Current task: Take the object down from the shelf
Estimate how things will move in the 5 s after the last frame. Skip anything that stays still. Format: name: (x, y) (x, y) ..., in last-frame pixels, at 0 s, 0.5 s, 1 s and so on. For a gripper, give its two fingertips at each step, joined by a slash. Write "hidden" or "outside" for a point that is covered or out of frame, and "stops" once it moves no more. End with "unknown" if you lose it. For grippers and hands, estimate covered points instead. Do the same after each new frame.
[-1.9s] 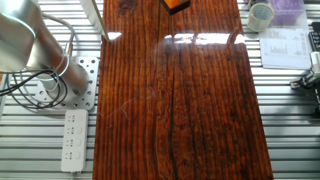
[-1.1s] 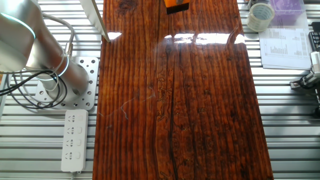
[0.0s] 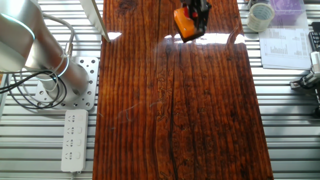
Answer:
orange box with red button: (190, 24) (192, 28) (193, 28) (192, 43) (191, 54) (192, 59) (194, 68) (196, 76) (199, 79) (200, 80) (201, 83)
gripper: (184, 11)/(194, 30) (186, 16)/(196, 35) (188, 16)/(194, 35) (189, 36)/(194, 57) (188, 42)/(196, 63) (189, 42)/(194, 64) (191, 51)/(193, 73) (194, 64)/(198, 86) (199, 68)/(202, 89) stops

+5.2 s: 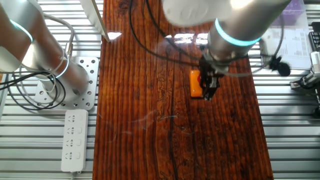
orange box with red button: (202, 84) (207, 88) (211, 91) (214, 95) stops
gripper: (201, 75)/(204, 96) (206, 80)/(209, 100) (210, 82)/(213, 102) (213, 85)/(217, 104) stops

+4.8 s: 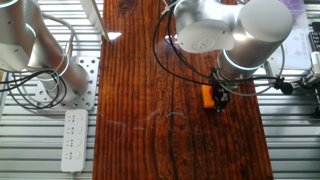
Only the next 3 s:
gripper: (212, 86)/(216, 106) (212, 86)/(216, 106) (213, 86)/(218, 108) (214, 80)/(220, 106) (215, 77)/(220, 101) (215, 80)/(218, 94) (216, 87)/(216, 88)

